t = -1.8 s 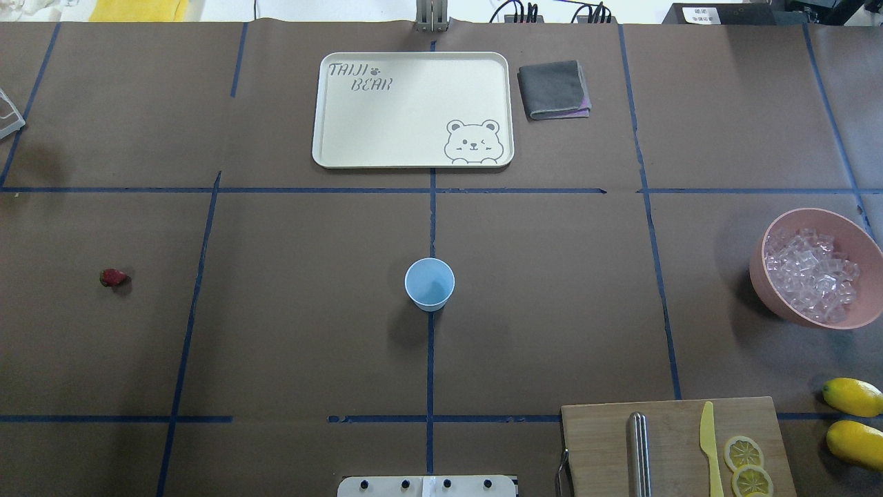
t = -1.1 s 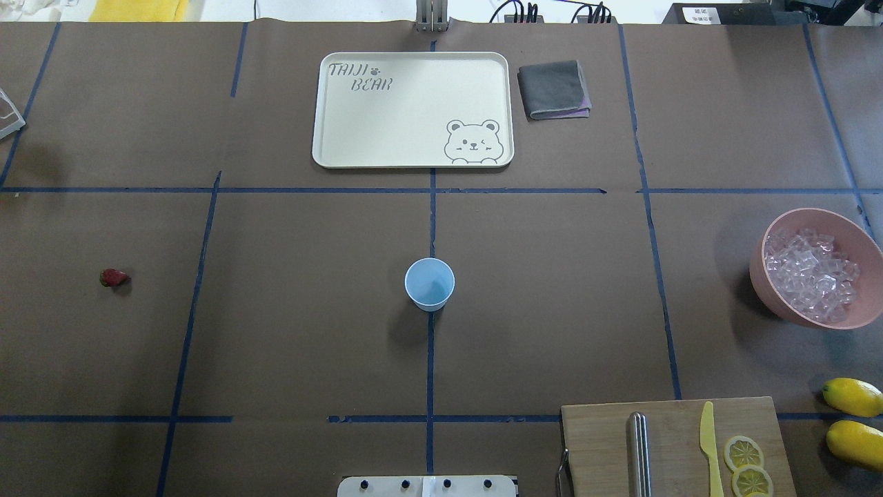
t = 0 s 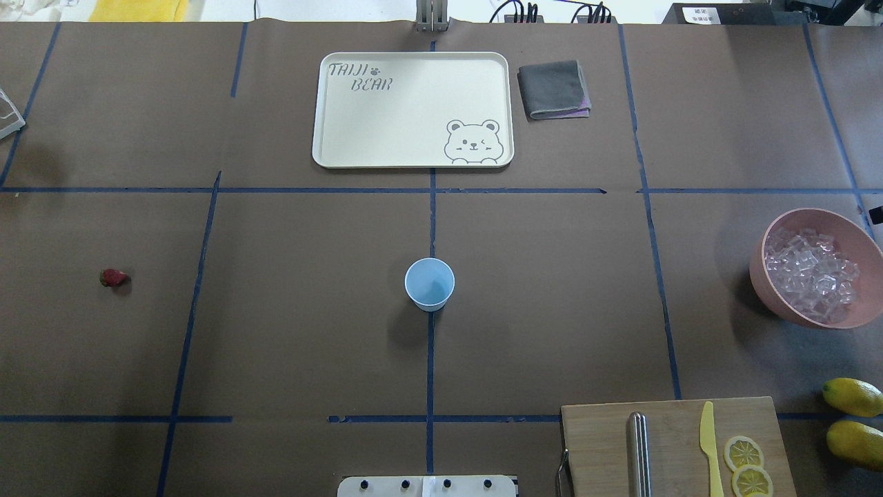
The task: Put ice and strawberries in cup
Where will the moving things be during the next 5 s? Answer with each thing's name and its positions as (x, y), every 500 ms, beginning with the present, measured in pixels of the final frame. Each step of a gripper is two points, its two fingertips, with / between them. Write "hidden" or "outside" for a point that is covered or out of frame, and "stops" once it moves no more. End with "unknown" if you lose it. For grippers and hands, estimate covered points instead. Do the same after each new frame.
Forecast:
clear ice cube: (817, 286) (817, 286) (817, 286) (817, 286) (817, 286) (817, 286) (809, 273) (744, 228) (606, 230) hidden hidden
robot's right gripper: (853, 225)/outside (819, 257)/(869, 255) (815, 276)/(860, 274) (811, 286)/(851, 283) (812, 289)/(846, 286) (821, 289)/(833, 288) (811, 270)/(823, 269) (744, 227)/(757, 226) (597, 227)/(611, 227) (465, 256)/(479, 256) (426, 288)/(440, 288)

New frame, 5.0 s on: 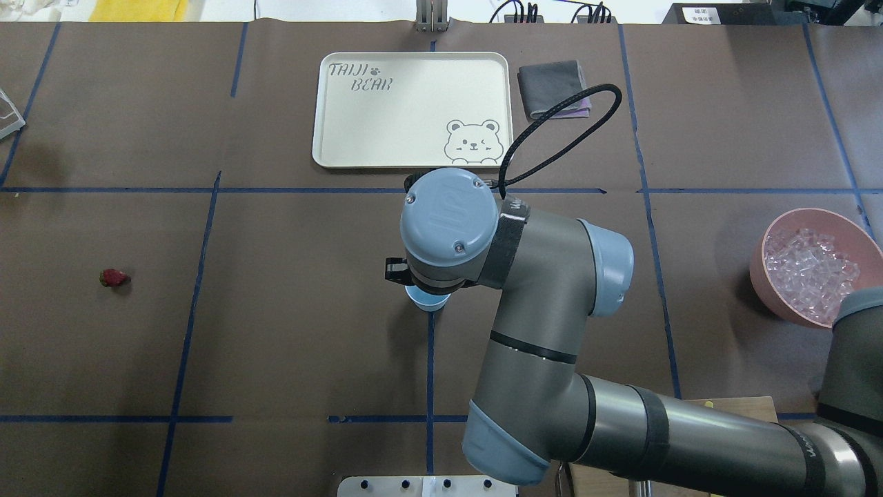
robot's right gripper: (426, 288)/(439, 288) (415, 291)/(446, 291) (405, 279)/(464, 279) (446, 239)/(506, 238) (572, 208)/(630, 197) (719, 189)/(772, 170) (812, 207)/(862, 183) (823, 222)/(875, 208) (795, 248)/(844, 238) (785, 257)/(826, 254) (787, 265)/(824, 264)

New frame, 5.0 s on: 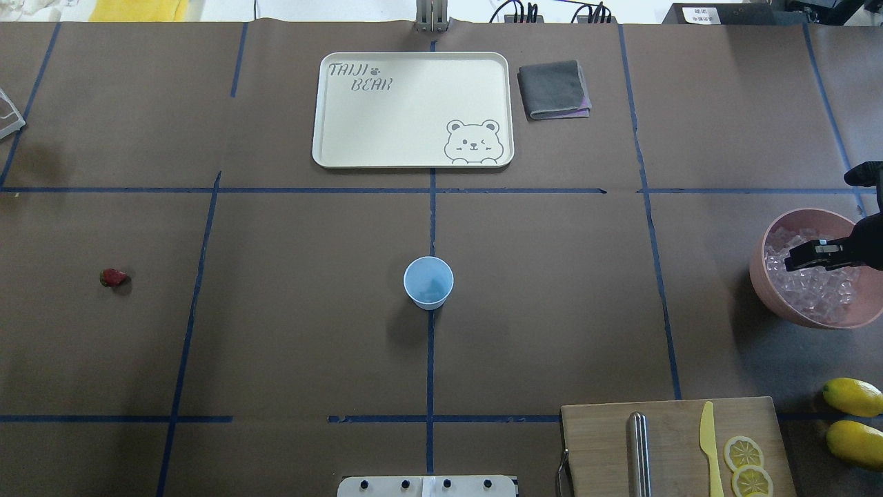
clear ice cube: (796, 264) (796, 264) (796, 264) (796, 264) (796, 264) (796, 264) (796, 264) (795, 263) (778, 250) (761, 237) hidden
robot's right gripper: (787, 265)/(824, 264) (786, 268)/(821, 267) (788, 270)/(821, 268) (791, 270)/(823, 269) (792, 269)/(820, 268) (791, 268)/(819, 267) (792, 268)/(817, 266) (793, 268)/(815, 266) (795, 264)/(809, 263) (782, 247)/(797, 246) (676, 218)/(692, 216)

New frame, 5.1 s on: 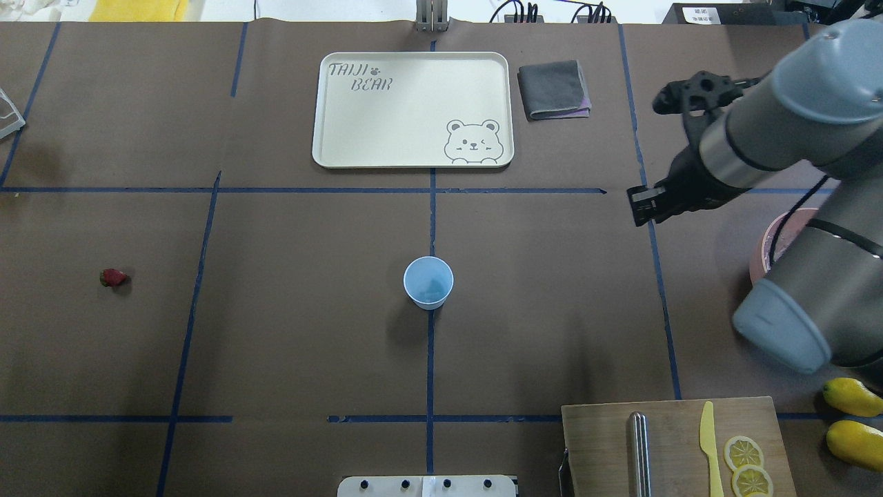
clear ice cube: hidden (501, 239) (472, 256) (439, 276) (428, 283) stops
robot's right gripper: (636, 221)/(651, 218) (498, 240)/(514, 238) (430, 272)/(446, 271) (416, 282)/(448, 279) (422, 263)/(480, 260) (543, 220)/(601, 209) (700, 206)/(755, 186) (785, 229)/(837, 209) (804, 248)/(853, 232) (816, 254)/(865, 241) (812, 262)/(855, 249)

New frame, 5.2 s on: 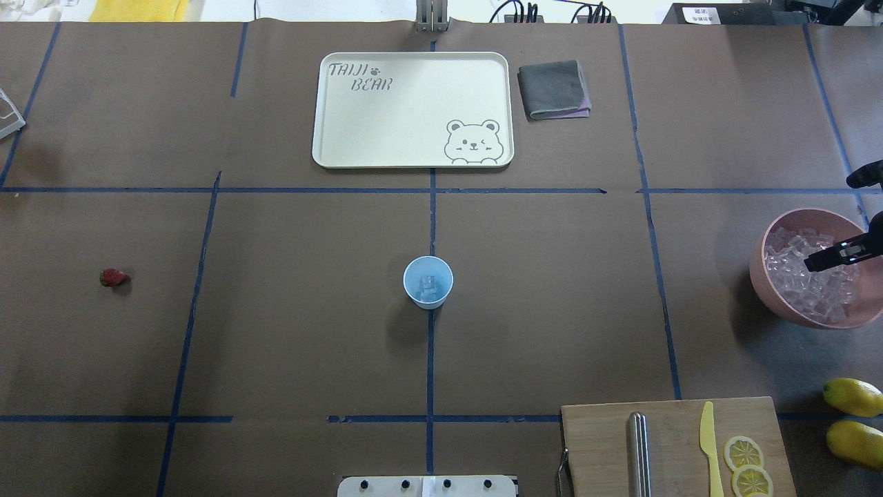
clear ice cube: (820, 271) (820, 271) (820, 271) (815, 263) (802, 246) (739, 234) (589, 242) hidden hidden hidden (419, 287)
robot's right gripper: (809, 265)/(851, 252) (811, 272)/(850, 259) (819, 272)/(845, 264) (821, 268)/(835, 263) (794, 236)/(809, 232) (696, 224)/(710, 221) (554, 247)/(570, 245) (441, 272)/(458, 271) (416, 277)/(432, 276) (410, 277)/(448, 275) (413, 260)/(471, 256)

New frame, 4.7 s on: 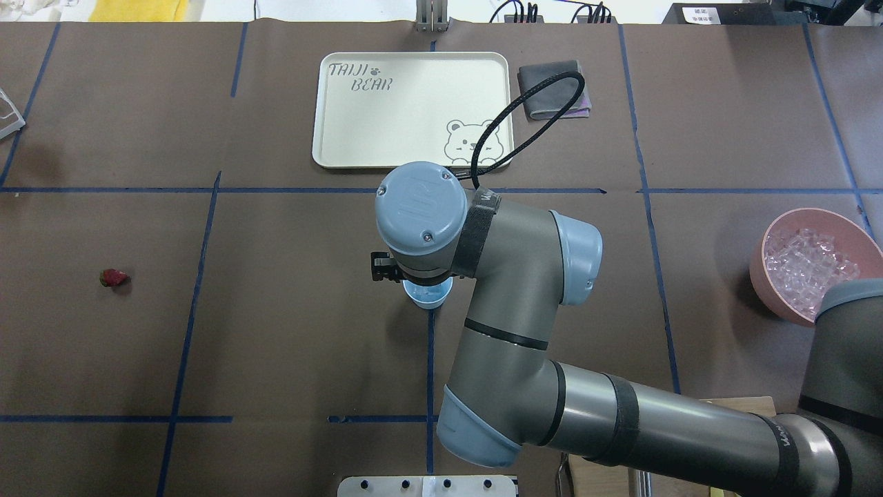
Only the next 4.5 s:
robot's left gripper: outside outside outside outside outside outside outside/(7, 226) (34, 247)/(86, 254) (80, 266)/(128, 271) (92, 270)/(132, 275)
robot's right gripper: (403, 277)/(456, 273) (451, 232)/(508, 227) (576, 193)/(630, 176) (717, 162)/(766, 138) outside outside outside stops

